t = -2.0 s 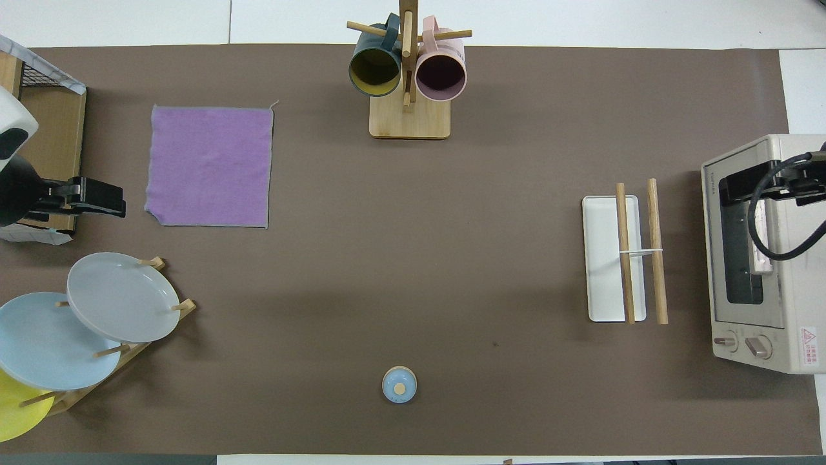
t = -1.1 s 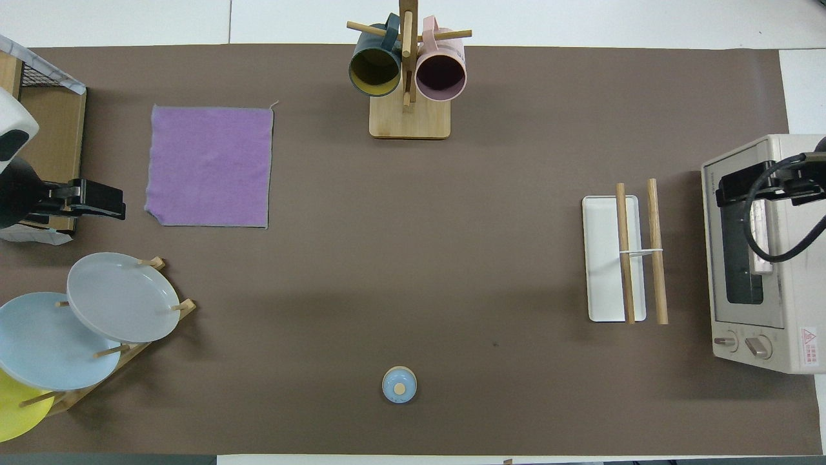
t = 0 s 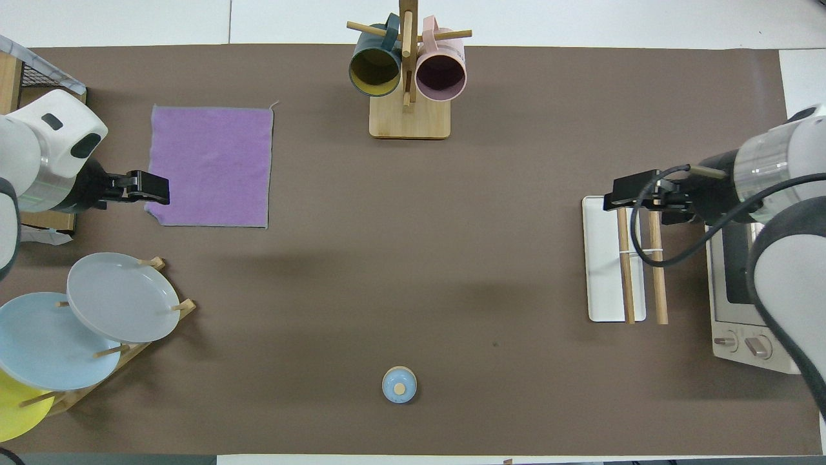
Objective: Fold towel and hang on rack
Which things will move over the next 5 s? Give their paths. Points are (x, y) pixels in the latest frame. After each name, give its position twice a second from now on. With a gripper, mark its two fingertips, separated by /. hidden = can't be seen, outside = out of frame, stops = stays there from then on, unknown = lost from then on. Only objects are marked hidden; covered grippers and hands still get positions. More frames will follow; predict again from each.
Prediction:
purple and grey towel: (210, 167) (210, 167) (210, 167) (210, 167) (210, 167) (210, 167) (210, 167) (210, 166) (221, 167) (237, 169) (253, 171)
robot's left gripper: (162, 197)/(102, 202) (167, 174)/(121, 183) (159, 191)/(120, 200) (160, 199)/(131, 208) (150, 205)/(135, 211) (149, 208)/(141, 211) (148, 212)/(147, 212) (144, 194)/(144, 194) (238, 193)/(237, 193) (263, 217)/(253, 215) (253, 195)/(206, 192)
robot's right gripper: (664, 218)/(609, 205) (550, 226)/(504, 200) (490, 233)/(448, 204) (494, 234)/(452, 205) (495, 235)/(453, 205) (495, 235)/(454, 206) (499, 233)/(458, 203) (506, 228)/(467, 197) stops

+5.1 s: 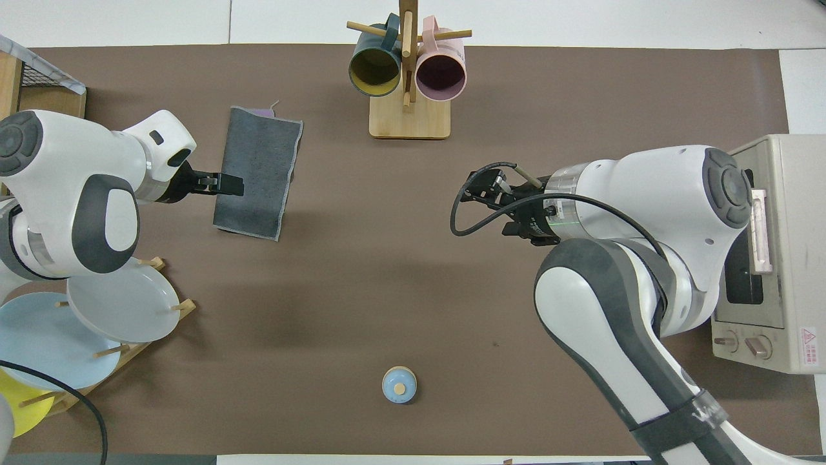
purple and grey towel: (258, 172) (258, 172) (258, 172) (258, 172) (255, 171) (255, 168) (279, 176) (300, 187) (312, 194) (317, 197) (319, 199)
robot's left gripper: (239, 187)/(194, 186) (241, 191)/(203, 189) (245, 192)/(215, 190) (235, 195)/(232, 195) (232, 179)/(231, 180) (238, 159)/(237, 160) (281, 164)/(281, 166) (294, 161)/(294, 163) (304, 165)/(305, 167) stops
robot's right gripper: (504, 229)/(465, 198) (503, 230)/(464, 198) (503, 230)/(464, 198) (503, 230)/(464, 198) (492, 232)/(457, 195) (444, 226)/(431, 169) (392, 237)/(395, 173) (332, 240)/(346, 174) (309, 222)/(326, 157) (325, 192)/(335, 145) (329, 169)/(329, 167)

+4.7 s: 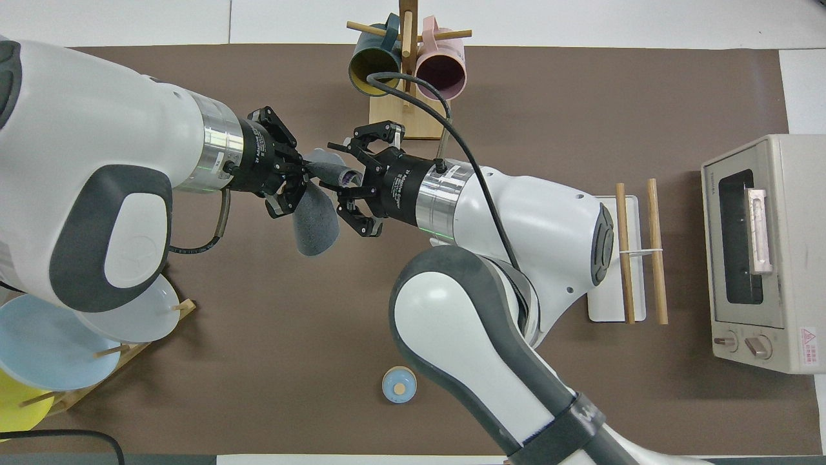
purple and grey towel: (319, 199) (319, 199) (336, 207) (438, 237) (526, 245) (607, 242) (640, 240) (636, 240) (628, 242) stops
robot's left gripper: (310, 168)/(311, 170) (310, 168)/(310, 170) (299, 143)/(303, 190) (245, 114)/(227, 177) (208, 125)/(163, 167) (192, 161)/(129, 174) (181, 201)/(114, 205) (170, 223)/(99, 226) (162, 223)/(89, 224) stops
robot's right gripper: (326, 178)/(330, 158) (329, 169)/(329, 167) (349, 206)/(349, 205) (457, 224)/(456, 223) (566, 236)/(565, 236) (677, 235)/(675, 234) (697, 249)/(695, 249) (721, 253)/(697, 253) (763, 222)/(698, 223) (801, 207)/(725, 209) (804, 206)/(727, 207)

